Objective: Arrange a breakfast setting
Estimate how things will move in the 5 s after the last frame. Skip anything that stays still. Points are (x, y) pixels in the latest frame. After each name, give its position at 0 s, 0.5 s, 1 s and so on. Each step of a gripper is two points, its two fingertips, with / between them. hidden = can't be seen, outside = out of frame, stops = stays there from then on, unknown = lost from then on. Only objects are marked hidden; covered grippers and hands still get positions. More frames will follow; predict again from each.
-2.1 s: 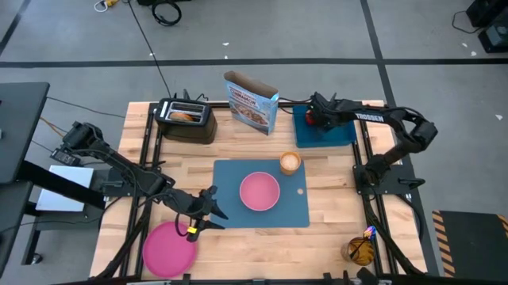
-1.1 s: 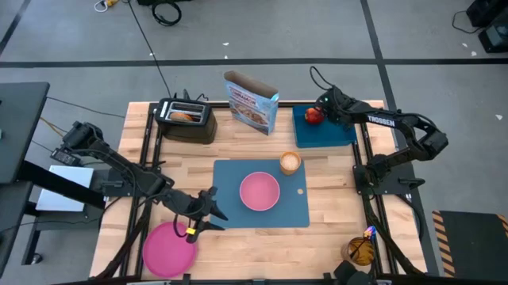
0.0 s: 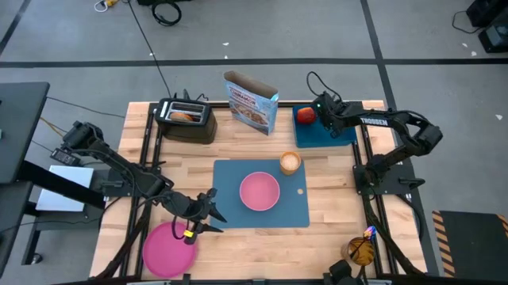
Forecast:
red apple: (306, 116) (306, 116) (308, 116) (306, 113) (292, 124) (258, 152) (232, 164) (229, 167) (230, 169) stops
robot's left gripper: (226, 222)/(223, 231) (226, 222)/(223, 231) (226, 223)/(223, 232) (219, 217)/(215, 226) (215, 208)/(211, 218) (207, 201)/(203, 210) (194, 207)/(188, 216) (191, 204)/(186, 213) stops
robot's right gripper: (319, 114)/(322, 120) (318, 116)/(319, 118) (320, 110)/(320, 110) (325, 95)/(325, 96) (302, 107)/(303, 107) (257, 143)/(257, 143) (227, 153)/(228, 153) (225, 157)/(226, 157) (226, 162)/(226, 162) (224, 164)/(225, 161) (222, 165)/(225, 159)

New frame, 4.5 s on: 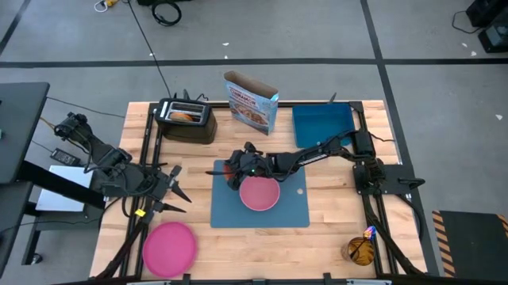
robot's left gripper: (192, 202)/(186, 212) (192, 203)/(186, 212) (192, 203)/(187, 212) (196, 206)/(190, 215) (207, 214)/(202, 224) (218, 222)/(213, 232) (234, 222)/(230, 232) (238, 215)/(234, 227) (237, 213)/(233, 225) stops
robot's right gripper: (224, 164)/(225, 161) (222, 165)/(225, 159) (232, 185)/(234, 175) (275, 241)/(275, 225) (329, 242)/(332, 226) (361, 240)/(364, 225) (372, 236)/(375, 223) (368, 228)/(372, 218) (370, 231)/(371, 222) (373, 237)/(374, 228) (369, 243)/(369, 236)

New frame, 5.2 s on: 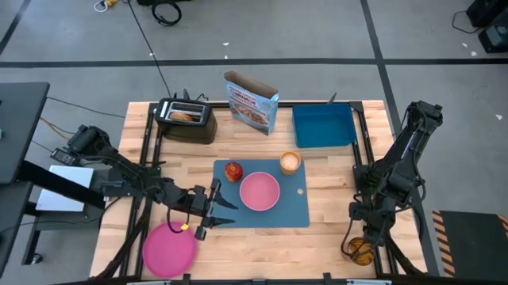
iridescent spoon: (362, 243) (363, 237) (365, 233) (368, 230) (359, 218) (349, 206) (338, 216) (323, 229) (309, 213) (300, 204) (299, 204)
amber glass: (358, 251) (359, 243) stops
robot's left gripper: (238, 209)/(235, 221) (238, 209)/(235, 221) (238, 209)/(235, 221) (238, 210)/(235, 221) (239, 206)/(237, 217) (246, 199)/(246, 210) (235, 201)/(237, 212) (213, 218)/(214, 230) (195, 240)/(193, 252) (180, 246)/(176, 258) (178, 246)/(175, 257)
robot's right gripper: (369, 242)/(369, 238) (368, 243)/(368, 242) (373, 244)/(373, 244) (387, 239)/(387, 238) (384, 218)/(384, 218) (354, 209)/(354, 208) (339, 218)/(339, 218) (322, 237)/(322, 237) (299, 221)/(299, 221) (297, 203)/(297, 203) (297, 206)/(297, 206)

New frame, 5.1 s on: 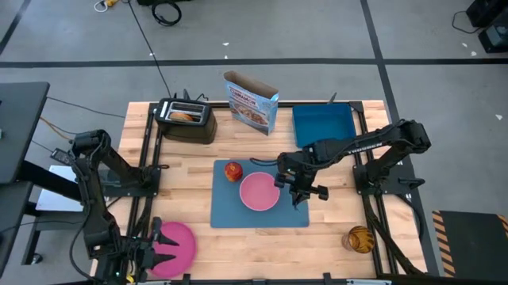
robot's left gripper: (178, 246)/(175, 258) (177, 248)/(173, 259) (177, 248)/(173, 260) (185, 245)/(182, 257) (200, 228)/(199, 239) (202, 224)/(202, 235) (202, 224)/(202, 235) (202, 225)/(202, 236) (200, 228)/(199, 239) stops
robot's right gripper: (294, 206)/(294, 206) (293, 198)/(295, 198) (289, 199)/(290, 199) (297, 213)/(297, 213) (292, 225)/(292, 225) (292, 222)/(293, 222) (291, 218)/(291, 218) (300, 202)/(302, 201) (301, 202)/(305, 200) (299, 204)/(302, 203) (299, 204)/(301, 204)

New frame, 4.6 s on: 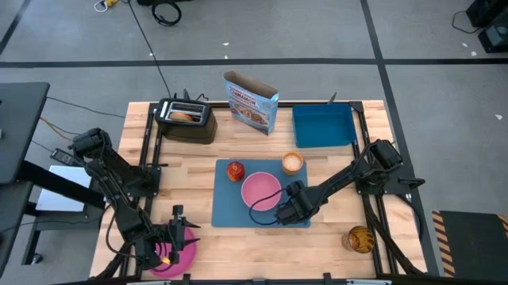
robot's left gripper: (200, 228)/(199, 239) (200, 230)/(200, 241) (200, 232)/(199, 243) (197, 235)/(195, 246) (197, 235)/(195, 246) (189, 258)/(184, 270) outside (162, 261)/(157, 273) (175, 224)/(175, 234) (175, 219)/(175, 229) (173, 221)/(173, 227)
robot's right gripper: (299, 205)/(301, 204) (300, 204)/(301, 204) (300, 204)/(301, 204) (298, 203)/(300, 203) (297, 203)/(300, 203) (295, 201)/(301, 200) (279, 224)/(284, 221) (267, 251)/(271, 246) (264, 252)/(268, 247) stops

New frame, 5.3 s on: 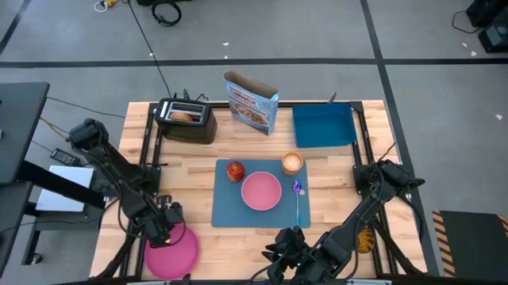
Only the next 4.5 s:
magenta plate: (171, 251) (187, 238) (205, 221) (217, 208) (224, 207) stops
robot's left gripper: (173, 224)/(173, 225) (180, 214)/(180, 214) (193, 199)/(193, 199) (202, 190)/(202, 190) (209, 189)/(210, 190) (207, 187)/(211, 192) (209, 152)/(211, 159) (203, 148)/(203, 157) (199, 156)/(198, 166) (203, 148)/(203, 158)
robot's right gripper: (263, 253)/(266, 248) (262, 252)/(265, 247) (259, 258)/(262, 253) (251, 261)/(253, 256) (249, 259)/(251, 254) (244, 244)/(246, 239) (238, 198)/(240, 193) (248, 154)/(255, 141) (268, 127)/(283, 111) (271, 127)/(283, 113)

